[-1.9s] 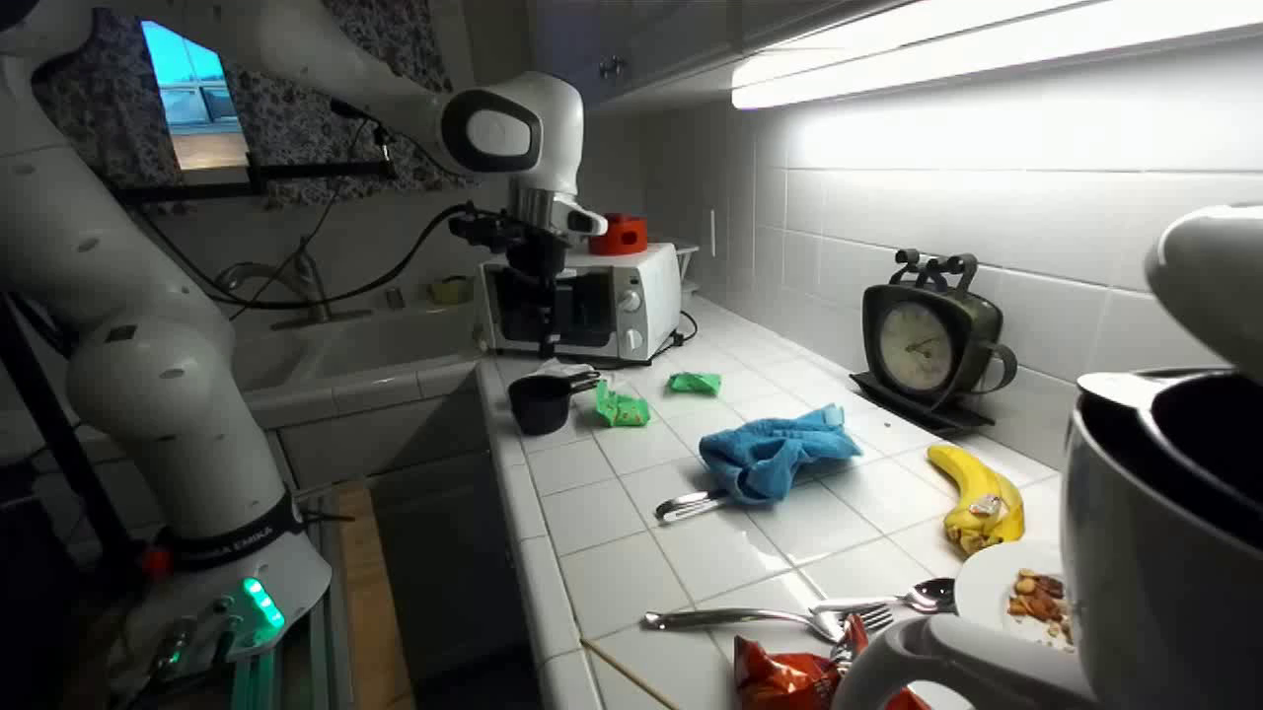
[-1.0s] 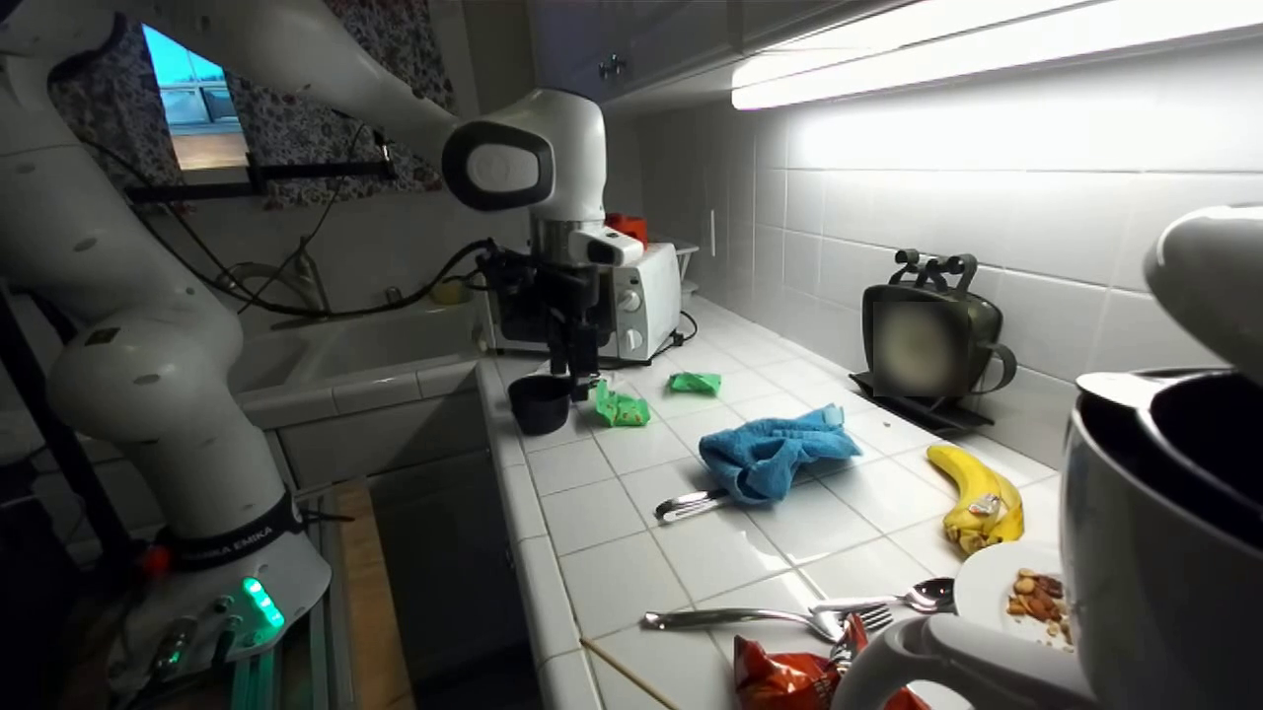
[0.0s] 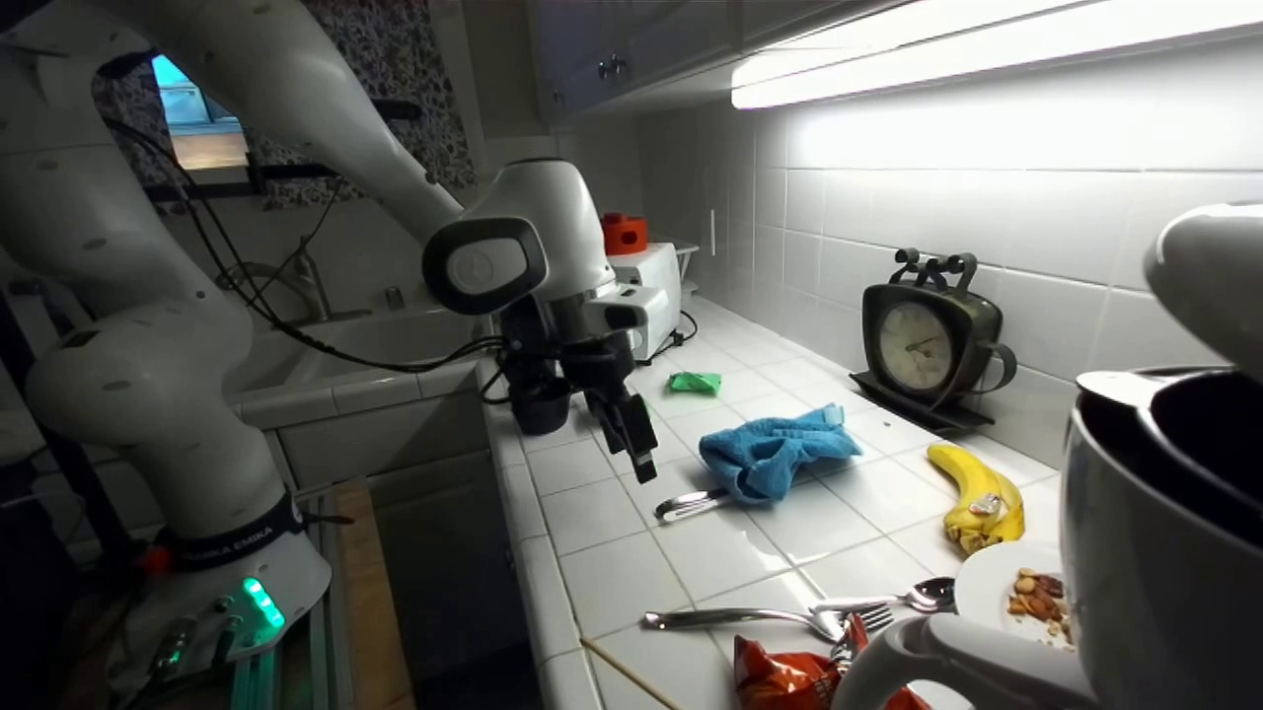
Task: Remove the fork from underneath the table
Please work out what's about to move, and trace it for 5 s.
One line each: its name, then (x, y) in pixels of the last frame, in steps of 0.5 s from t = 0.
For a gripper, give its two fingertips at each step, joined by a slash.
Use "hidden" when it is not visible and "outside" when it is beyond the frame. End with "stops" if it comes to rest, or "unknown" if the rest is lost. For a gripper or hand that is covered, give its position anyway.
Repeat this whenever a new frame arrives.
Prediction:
white plastic spoon: (720, 495) (720, 495) (720, 495) (720, 495) (721, 494) (715, 485) (691, 480) (671, 495) (661, 538) (672, 569) (685, 586)
silver fork: (722, 493) (722, 493) (722, 493) (722, 493) (723, 493) (719, 489) (702, 481) stops
gripper: (647, 479)/(620, 453) (649, 488)/(624, 459) (687, 519)/(666, 478) (719, 519)/(693, 483) (728, 507)/(715, 490) (726, 495)/(720, 489) (694, 483)/(690, 480) (658, 500)/(656, 497) (653, 548)/(651, 545) (659, 583)/(658, 581) (690, 584)/(685, 567)

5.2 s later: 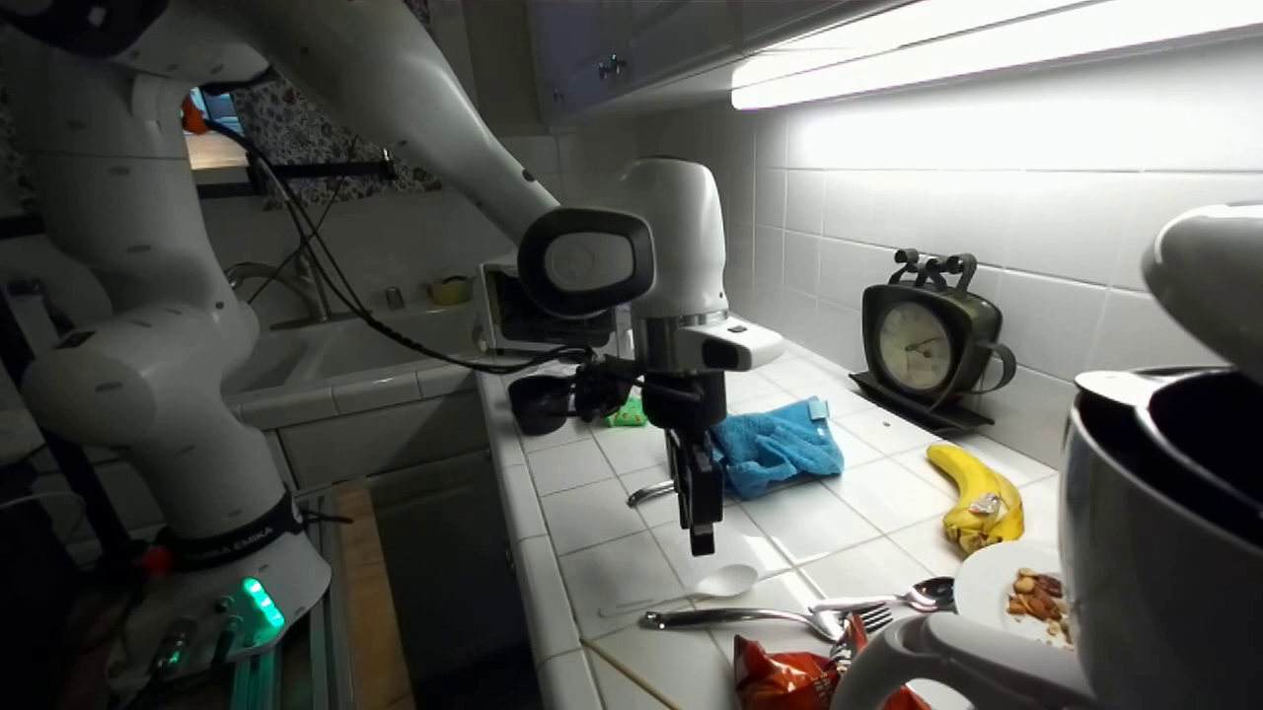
blue towel: (766, 448) (766, 448) (766, 448) (766, 447) (764, 444) (760, 449) (758, 463) (757, 477) (755, 486) (753, 489) (744, 489)
silver fork: (693, 477) (693, 477) (693, 477) (697, 483) (696, 482) (683, 484) (653, 487) (624, 489) (605, 491) (601, 488) (595, 483)
gripper: (703, 554)/(692, 530) (698, 502)/(672, 466) (688, 506)/(664, 473) (683, 507)/(673, 493) (679, 503)/(677, 500) (667, 503)/(665, 500) (626, 503)/(624, 500) (597, 507)/(595, 503) (573, 524)/(571, 520) (573, 515)/(570, 511) (569, 505)/(566, 502)

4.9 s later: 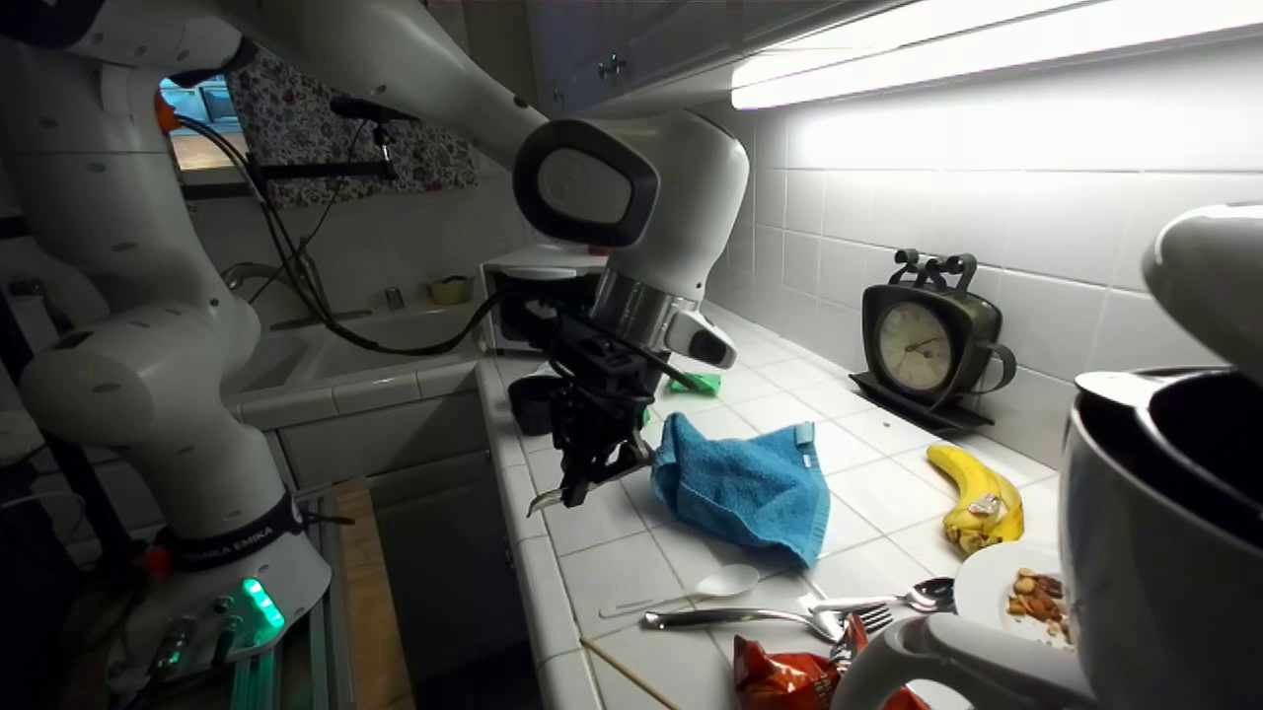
white plastic spoon: (689, 592) (689, 592) (689, 592) (699, 596) (727, 607) (747, 615) stops
silver fork: (596, 479) (591, 492) (582, 523) (599, 559) (653, 593) (687, 611) stops
gripper: (571, 506)/(567, 502) (567, 516)/(563, 513) (555, 541)/(552, 538) (544, 572)/(543, 568) (614, 619)/(613, 615) (659, 648)/(656, 637) (717, 631)/(701, 588) (761, 578)/(744, 518) (756, 553)/(743, 502) (752, 548)/(747, 527) (770, 478)/(769, 476)

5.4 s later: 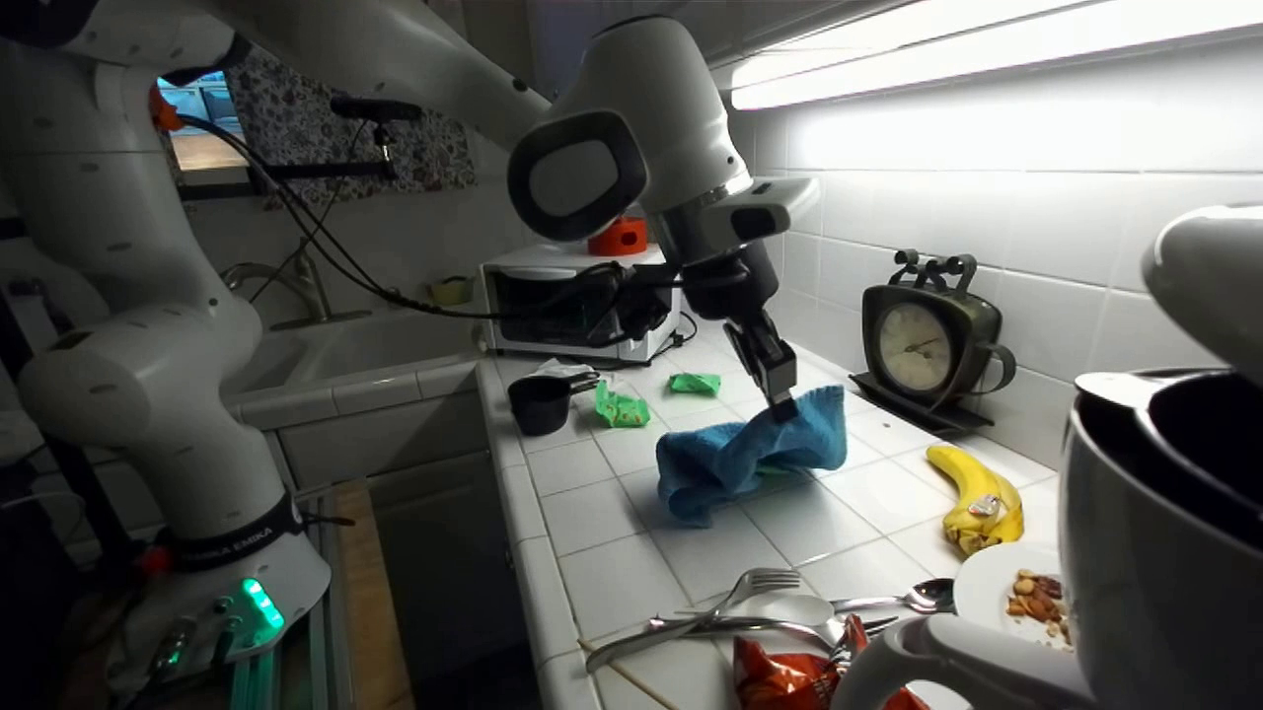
blue towel: (748, 454) (765, 440) (782, 410) (808, 378) (809, 333) (782, 301) (752, 299) (721, 317) (698, 348) (667, 420) (667, 420)
green snack packet: hidden (780, 488) (795, 505) (821, 509) stops
gripper: (787, 421)/(786, 419) (805, 354)/(803, 353) (821, 283)/(819, 283) (822, 228)/(820, 228) (805, 188)/(803, 188) (778, 169)/(775, 170) (742, 169)/(740, 170) (718, 199)/(716, 199) (685, 221)/(682, 221) (673, 256)/(653, 253) (704, 313)/(671, 304)

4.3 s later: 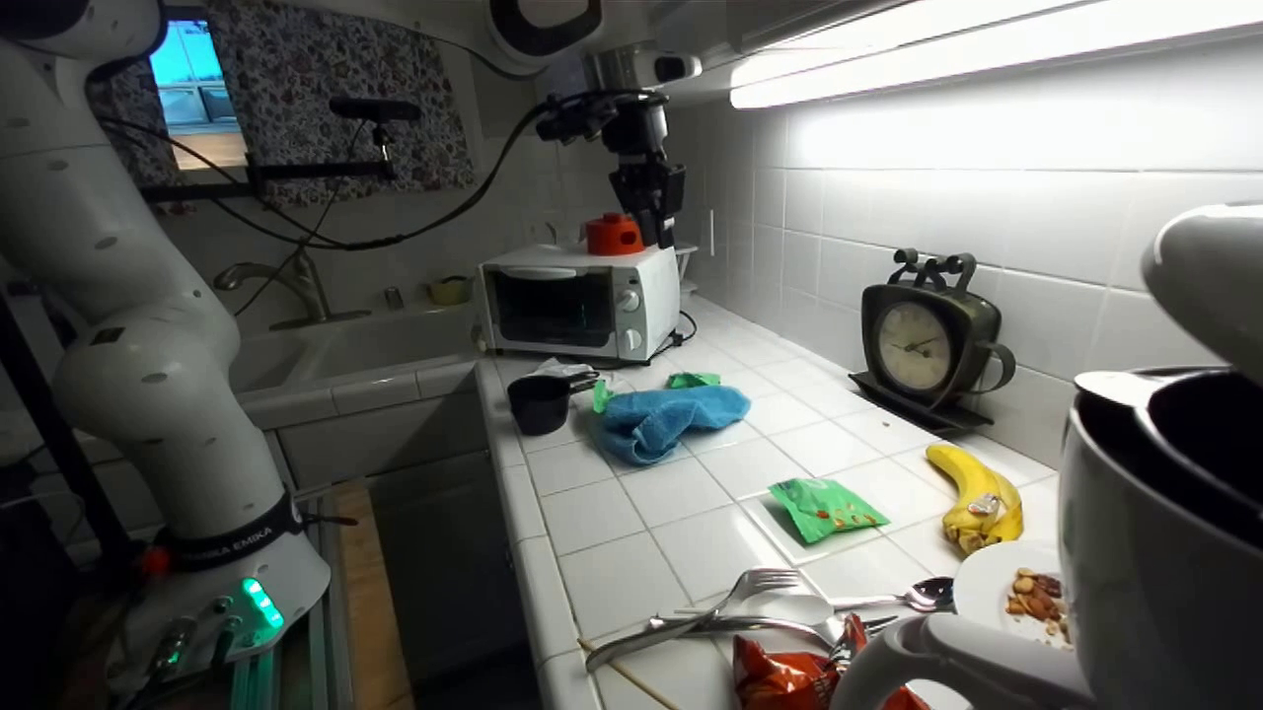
green snack packet: (825, 509) (825, 509) (825, 509) (825, 509) (825, 509) (825, 509) (831, 508) (845, 507) (859, 506) stops
gripper: (669, 248)/(654, 246) (694, 283)/(663, 278) (715, 375)/(680, 358) (752, 437)/(710, 416) (782, 482)/(738, 454) (803, 488)/(754, 461) (826, 520)/(781, 494) (827, 520)/(810, 511) (825, 513)/(820, 510) (856, 475)/(819, 461) (872, 488)/(811, 467)

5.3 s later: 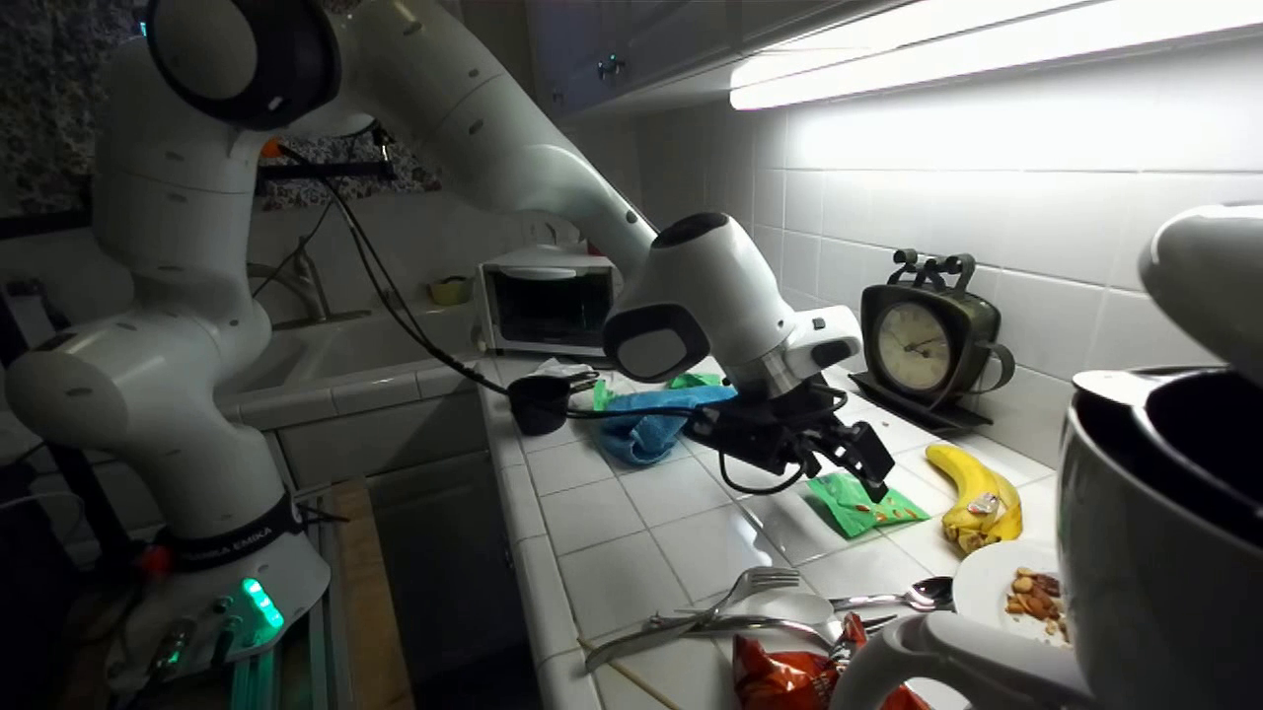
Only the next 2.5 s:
green snack packet: (866, 505) (858, 494) (830, 471) (811, 468) (793, 466) (778, 463)
gripper: (878, 497)/(817, 476) (872, 500)/(838, 488) (822, 474)/(806, 468) (774, 449)/(754, 440) (760, 428)/(717, 406) (710, 374)/(669, 353)

